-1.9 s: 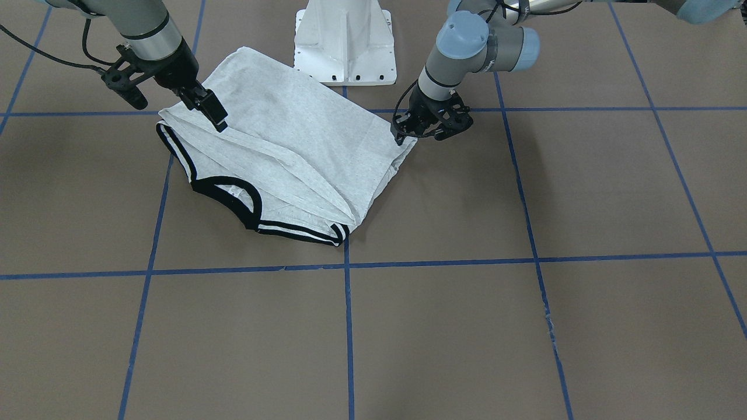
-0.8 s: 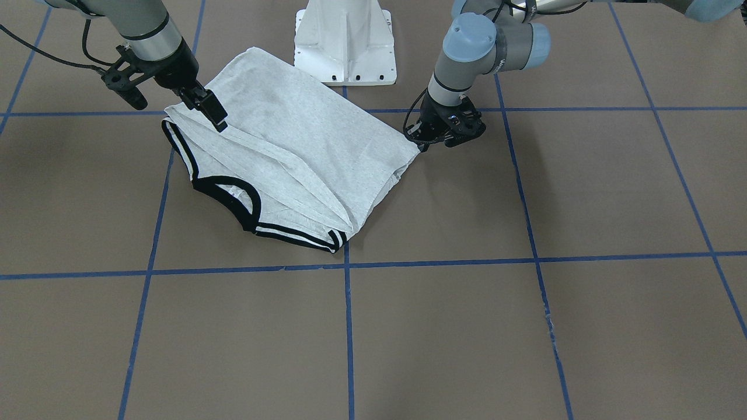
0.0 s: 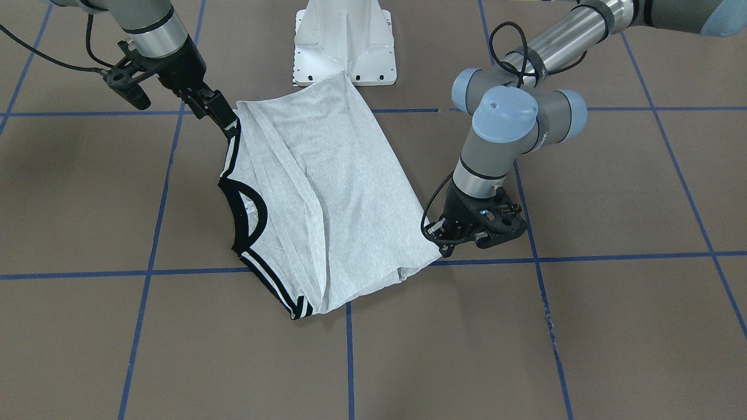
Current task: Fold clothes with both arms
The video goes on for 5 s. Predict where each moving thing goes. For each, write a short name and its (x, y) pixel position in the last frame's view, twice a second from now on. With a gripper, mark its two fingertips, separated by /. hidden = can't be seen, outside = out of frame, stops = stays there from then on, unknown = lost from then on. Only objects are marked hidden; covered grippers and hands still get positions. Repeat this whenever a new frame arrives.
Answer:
grey T-shirt with black trim: (322, 196) (326, 210) (330, 224) (333, 234) (333, 234) (333, 234) (333, 234) (333, 234) (333, 234) (328, 229) (324, 225)
robot's left gripper: (443, 252)/(443, 252) (423, 332)/(423, 332) (415, 338)/(400, 343) (439, 288)/(419, 291) (461, 267)/(443, 270) (478, 249)/(461, 251) (483, 245)/(466, 247) stops
robot's right gripper: (232, 136)/(205, 118) (234, 154)/(206, 136) (250, 168)/(221, 150) (290, 159)/(250, 150) (301, 134)/(260, 141) (309, 123)/(290, 129) (310, 128)/(295, 134) (305, 131)/(300, 133) (292, 133)/(292, 133) (270, 122)/(270, 122) (275, 121)/(259, 124)

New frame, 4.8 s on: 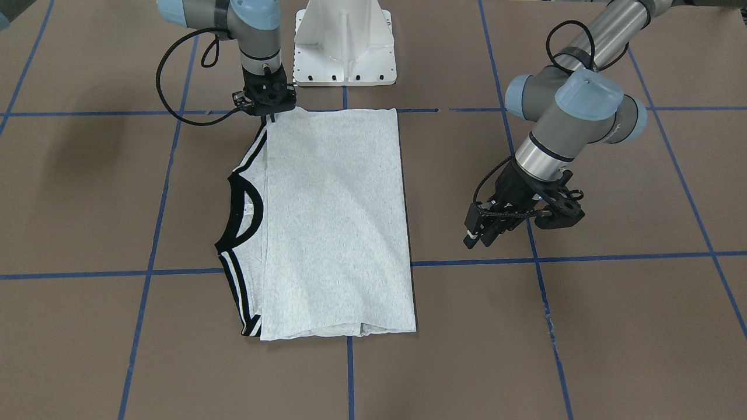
robot's left gripper: (483, 245)/(467, 247) (484, 245)/(468, 247) (484, 246)/(467, 247) (482, 246)/(465, 247) (479, 246)/(462, 247) (479, 245)/(462, 247) (480, 246)/(464, 247) (481, 245)/(465, 247) (482, 245)/(466, 247) (480, 232)/(465, 233) (448, 164)/(434, 166)
robot's right gripper: (270, 121)/(266, 121) (286, 115)/(252, 118) (296, 121)/(265, 108) (291, 122)/(268, 104) (287, 121)/(265, 103) (288, 119)/(269, 104) (287, 122)/(269, 107) (285, 121)/(273, 111) (285, 117)/(283, 115) stops

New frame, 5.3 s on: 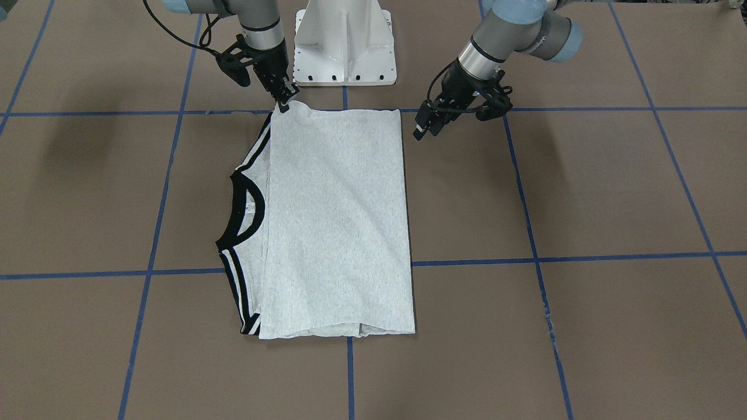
grey T-shirt with black trim: (326, 225) (326, 225) (326, 225) (326, 225) (326, 225) (325, 214) (325, 201) (324, 204) (324, 216) (324, 227) (326, 235)
robot's left gripper: (431, 137)/(416, 141) (410, 112)/(395, 116) (406, 111)/(391, 115) (403, 111)/(388, 116) (398, 113)/(390, 115) (392, 113)/(392, 113) (388, 84)/(388, 84) (383, 56)/(383, 56) (392, 95)/(392, 95) (413, 179)/(412, 179) (416, 236)/(416, 236)
robot's right gripper: (285, 112)/(283, 110) (285, 111)/(283, 110) (284, 112)/(283, 111) (284, 112)/(282, 111) (284, 112)/(282, 111) (284, 112)/(283, 110) (281, 97)/(279, 96) (274, 75)/(273, 74) (265, 117)/(264, 116) (264, 184)/(263, 182) (266, 237)/(264, 235)

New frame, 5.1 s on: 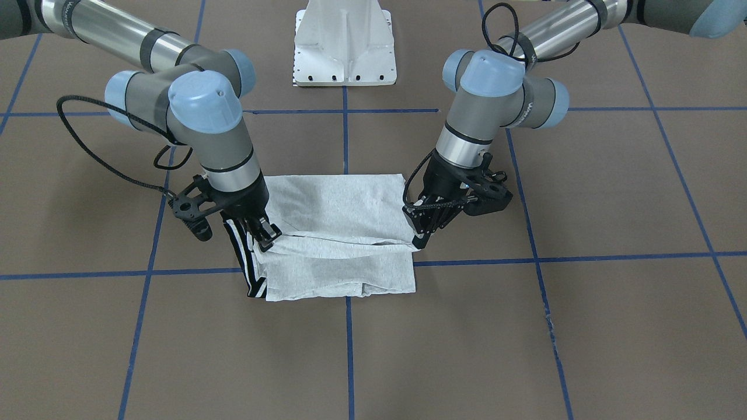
robot's left gripper: (418, 248)/(418, 248) (456, 290)/(442, 293) (504, 309)/(487, 309) (660, 289)/(636, 283) outside outside outside outside outside outside outside
robot's right gripper: (267, 250)/(263, 247) (239, 319)/(210, 303) (146, 349)/(98, 335) outside outside outside outside outside outside outside outside

